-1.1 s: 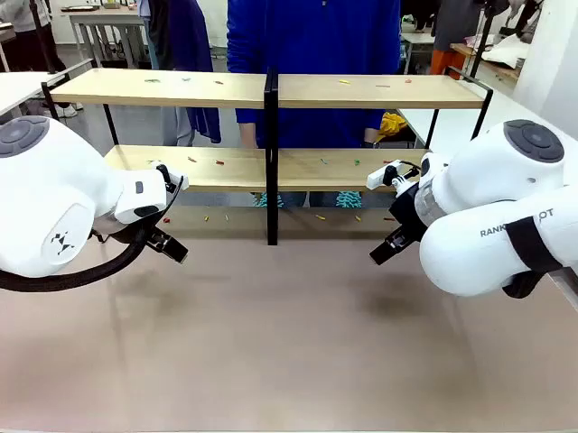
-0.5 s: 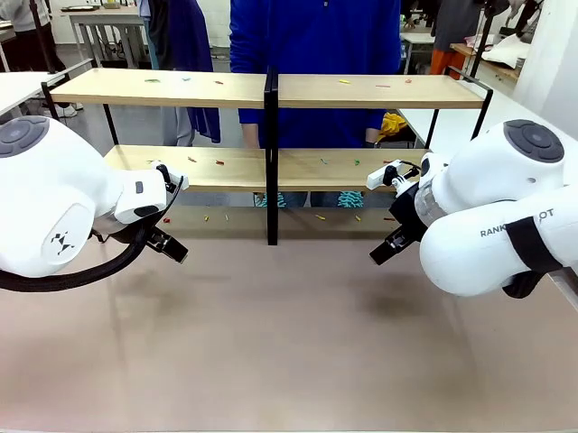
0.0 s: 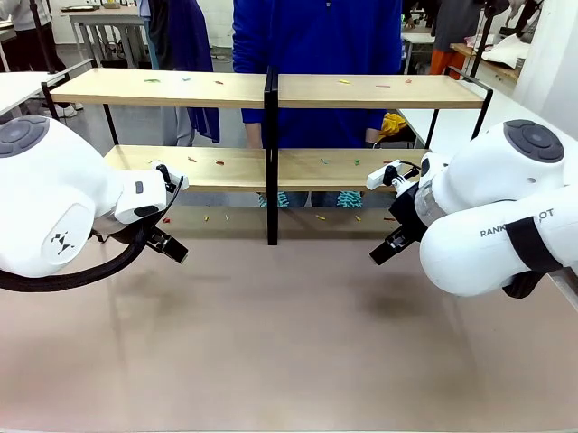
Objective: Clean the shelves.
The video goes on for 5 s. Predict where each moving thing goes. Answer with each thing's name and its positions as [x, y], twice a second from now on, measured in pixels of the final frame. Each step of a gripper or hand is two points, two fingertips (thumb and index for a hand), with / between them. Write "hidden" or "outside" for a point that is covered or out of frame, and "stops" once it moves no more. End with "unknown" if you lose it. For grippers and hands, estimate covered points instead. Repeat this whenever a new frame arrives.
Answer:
turquoise microfiber duster: [350, 191] [337, 163] [323, 134] [309, 105] [295, 77] [281, 48] [320, 13] [339, 1] [345, 2] [350, 5] [359, 9]
hand on the right: [359, 177]/[362, 189] [350, 151]/[351, 163] [341, 125]/[339, 137] [332, 99]/[327, 111] [323, 73]/[316, 85] [314, 47]/[304, 59] [321, 8]/[311, 11] [345, 0]/[332, 0] [355, 0]/[344, 1] [359, 3]/[345, 4] [367, 11]/[345, 11]
robot's left gripper: [182, 261]/[152, 241] [184, 260]/[153, 240] [126, 169]/[97, 157] outside outside [46, 64]/outside [74, 71]/[26, 61] [70, 69]/[21, 60] stops
robot's right gripper: [403, 238]/[373, 259] [403, 237]/[373, 258] [437, 189]/[399, 200] [494, 155]/[445, 169] [494, 155]/[445, 169] [494, 155]/[445, 169] [522, 147]/[467, 164] [495, 159]/[445, 173] [497, 131]/[444, 143] [527, 87]/[462, 98] [533, 73]/[465, 90]

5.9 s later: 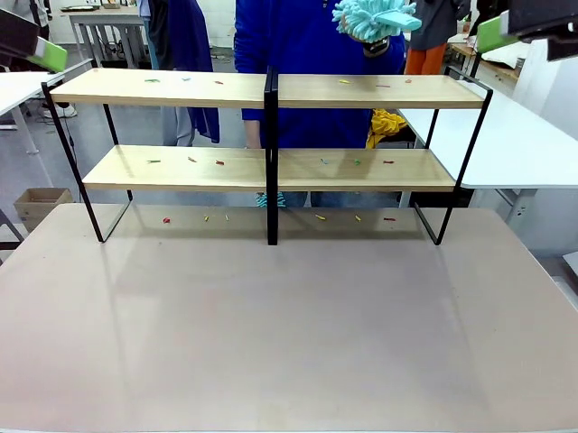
hand on the right: [379, 23]/[344, 21] [378, 23]/[343, 21] [378, 23]/[341, 20] [379, 29]/[344, 25] [382, 31]/[346, 27] [384, 31]/[348, 27] [385, 31]/[349, 27] [387, 30]/[349, 26] [388, 29]/[350, 24] stops
robot's right gripper: [546, 51]/[482, 37] [537, 63]/[475, 46] [517, 82]/[456, 69] [512, 89]/[449, 85] [515, 87]/[450, 86] [515, 87]/[450, 86] [515, 87]/[450, 86] outside outside outside outside

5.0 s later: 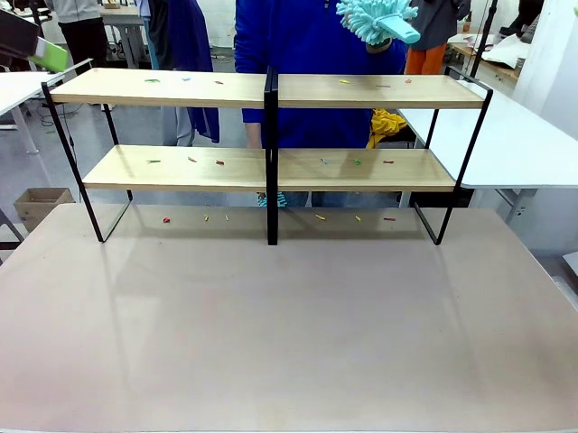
robot's right gripper: outside [534, 80]/[531, 25] [490, 10]/outside [439, 2]/outside [447, 4]/outside [445, 3]/outside [429, 20]/outside [424, 59]/[411, 9] [400, 48]/outside [394, 40]/[390, 18] [394, 30]/[392, 22]

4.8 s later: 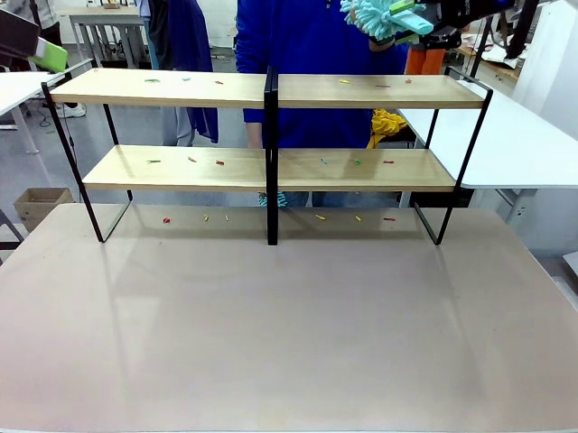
turquoise microfiber duster: [384, 11] [384, 11] [417, 12] [500, 19] [555, 14] [565, 8] [567, 7] [567, 7] [561, 10] [531, 89] [544, 89]
turquoise microfiber duster: [272, 190] [275, 190] [279, 191] [273, 199] [271, 205] [295, 185] [330, 151] [324, 123] [305, 116] [304, 124] [333, 129]
hand on the left: [265, 181]/[260, 192] [268, 181]/[263, 192] [271, 183]/[266, 194] [264, 193]/[258, 202] [259, 201]/[253, 209] [277, 182]/[271, 191] [305, 148]/[299, 158] [301, 106]/[302, 121] [313, 81]/[317, 88] [315, 79]/[319, 86] [334, 85]/[338, 96]
hand on the right: [395, 23]/[352, 16] [390, 27]/[346, 19] [375, 124]/[355, 127] [361, 194]/[362, 204] [354, 200]/[358, 209] [347, 183]/[353, 192] [341, 152]/[349, 161] [362, 153]/[367, 166] [365, 160]/[368, 174] [365, 163]/[369, 176] [369, 163]/[372, 176]
robot's right gripper: [391, 31]/[390, 26] [395, 31]/[394, 24] [418, 33]/[417, 25] outside outside outside outside outside outside outside outside

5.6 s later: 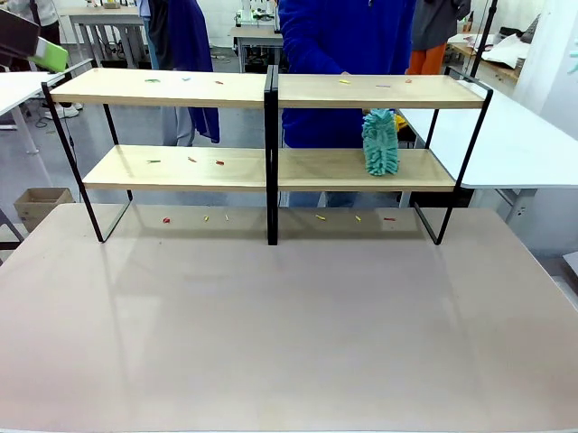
turquoise microfiber duster: [575, 60] [573, 56] [564, 34] [525, 33] [528, 34] [497, 36] [399, 36] [385, 54] [408, 61] [429, 48] [447, 31]
turquoise microfiber duster: [377, 133] [407, 143] [430, 144] [400, 143] [325, 177] [267, 192] hidden hidden [257, 192] [266, 189] [277, 185]
green paper scrap: hidden hidden [469, 192] [471, 235] stops
hand on the left: [363, 94]/[367, 111] [393, 108]/[387, 121] [406, 108]/[403, 121] [373, 115]/[370, 127] [306, 147]/[299, 160] [266, 173]/[261, 185] [250, 192]/[245, 203] [247, 196]/[241, 207] [252, 178]/[247, 191] [267, 166]/[261, 176] [284, 157]/[276, 163]
hand on the right: [373, 162]/[377, 176] [375, 162]/[378, 176] [376, 162]/[379, 176] [377, 163]/[381, 176] [381, 165]/[385, 179] [365, 176]/[368, 188] [357, 194]/[362, 204] [357, 198]/[361, 207] [355, 182]/[360, 193] [360, 175]/[364, 187] [366, 171]/[370, 183]
robot's right gripper: outside outside outside outside outside [559, 65]/[555, 61] [421, 45]/[415, 42] [417, 68]/[411, 65] [437, 75]/[430, 72] [511, 85]/[503, 83] [490, 82]/[482, 80]

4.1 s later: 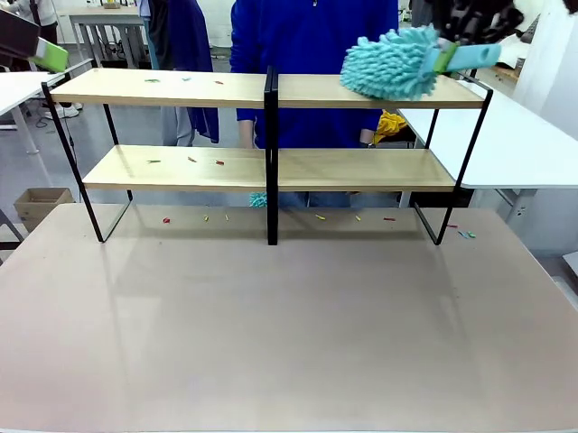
turquoise microfiber duster: [414, 61] [432, 45] [451, 28] [470, 11] hidden hidden hidden hidden [492, 32] [406, 94] [320, 157]
turquoise microfiber duster: [257, 192] [269, 188] [280, 184] [291, 180] [376, 186] [402, 176] [360, 182] [306, 193] [252, 204] hidden hidden
yellow paper scrap: [321, 217] [321, 217] [321, 217] [321, 217] hidden [433, 220] stops
yellow paper scrap: [358, 218] [358, 218] [358, 218] [358, 218] hidden [438, 216] stops
red paper scrap: [389, 219] [389, 219] [389, 219] [389, 219] hidden [436, 221] stops
hand on the left: [253, 174]/[248, 187] [270, 164]/[264, 174] [287, 155]/[279, 160] [304, 145]/[294, 147] [363, 144]/[355, 151] [377, 139]/[370, 146] [342, 154]/[335, 161] [298, 175]/[290, 182] [254, 196]/[245, 203] [251, 180]/[244, 189] [248, 164]/[242, 174]
hand on the right: [355, 178]/[359, 189] [361, 174]/[365, 186] [368, 170]/[371, 183] [374, 166]/[377, 180] [372, 163]/[376, 176] [374, 162]/[377, 176] [364, 173]/[368, 185] [352, 186]/[355, 196] [340, 198]/[343, 207] outside outside
robot's right gripper: [448, 78]/[441, 75] [516, 85]/[507, 82] [483, 80]/[475, 77] [550, 18]/[548, 10] outside outside outside outside outside [561, 161]/[564, 164] [386, 178]/[383, 181]

